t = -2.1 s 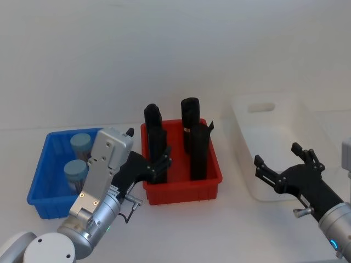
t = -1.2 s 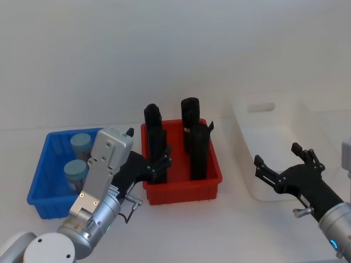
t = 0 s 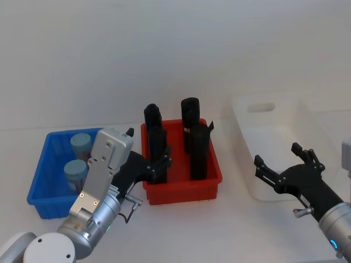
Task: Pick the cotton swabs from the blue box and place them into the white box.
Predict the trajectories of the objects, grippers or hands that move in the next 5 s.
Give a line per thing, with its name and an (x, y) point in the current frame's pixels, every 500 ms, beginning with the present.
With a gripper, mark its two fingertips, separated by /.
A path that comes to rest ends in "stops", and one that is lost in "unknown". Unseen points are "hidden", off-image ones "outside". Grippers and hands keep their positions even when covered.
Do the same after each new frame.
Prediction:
cotton swab jar with blue lid: (77, 178) (77, 178) (77, 178) (77, 178) (77, 178) (77, 178) (77, 178) (77, 178) (77, 178) (80, 165) (88, 146)
robot's left gripper: (131, 133)/(167, 150) (126, 129)/(162, 144) (108, 125)/(143, 137) (82, 132)/(116, 139) (70, 139)/(103, 144) (61, 149)/(93, 153) (57, 160)/(89, 163) (57, 164)/(89, 168) (64, 167)/(85, 169) (65, 156)/(86, 159) (74, 130)/(95, 135)

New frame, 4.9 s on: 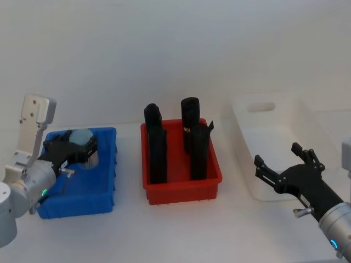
cotton swab jar with blue lid: (84, 149) (101, 134) (128, 132) (152, 136) (164, 142) (167, 144) stops
robot's left gripper: (71, 135)/(92, 139) (89, 118)/(111, 125) (116, 111)/(136, 122) (145, 117)/(163, 131) (157, 121)/(174, 137) (160, 123)/(177, 139) stops
robot's right gripper: (257, 159)/(292, 146) (257, 159)/(292, 146) (257, 159)/(292, 146) (257, 159)/(292, 146) (257, 159)/(292, 146) (244, 161)/(278, 145) (218, 165)/(247, 143) (191, 171)/(215, 144) (177, 170)/(199, 143) (164, 168)/(185, 140) (156, 161)/(173, 138)

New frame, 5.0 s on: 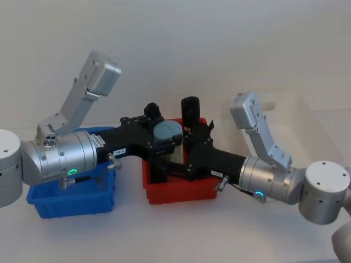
cotton swab jar with blue lid: (168, 145) (171, 144) (183, 140) (196, 135) (226, 125) (263, 118) (281, 124) (280, 132) (276, 169) stops
robot's right gripper: (156, 161)/(173, 138) (158, 156)/(171, 139) (160, 154)/(173, 137) (179, 147)/(193, 132) (211, 135)/(228, 122) (248, 125)/(267, 116) (266, 130)/(285, 124) (266, 135)/(286, 129) (262, 134)/(292, 127) (262, 128)/(293, 119) (262, 126)/(293, 116)

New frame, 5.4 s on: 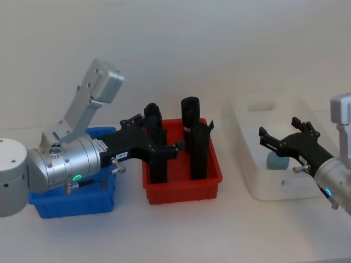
robot's left gripper: (155, 121)/(181, 145) (150, 124)/(178, 147) (143, 127)/(175, 148) (135, 131)/(169, 149) (131, 133)/(167, 150) stops
robot's right gripper: (261, 131)/(292, 121) (259, 144)/(292, 132) (257, 155)/(292, 143) (257, 159)/(292, 146) (257, 159)/(292, 146) (257, 159)/(292, 146) (251, 159)/(285, 145) (231, 155)/(261, 139) (208, 150)/(236, 133) (192, 147)/(217, 129) (185, 143)/(209, 126)

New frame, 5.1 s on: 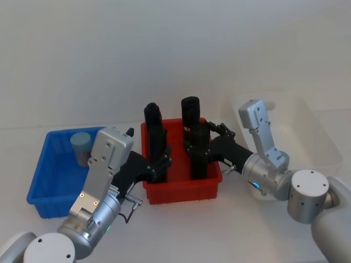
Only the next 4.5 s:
black folded umbrella: (200, 153) (200, 152) (201, 138) (212, 116) (240, 106) (263, 109) (268, 118) (267, 145) (265, 146) (264, 146)
robot's right gripper: (184, 143)/(208, 125) (188, 138)/(202, 128) (192, 121)/(205, 112) (203, 98)/(218, 90) (232, 88)/(249, 80) (257, 91)/(274, 84) (259, 93)/(277, 86) (249, 98)/(280, 86) stops

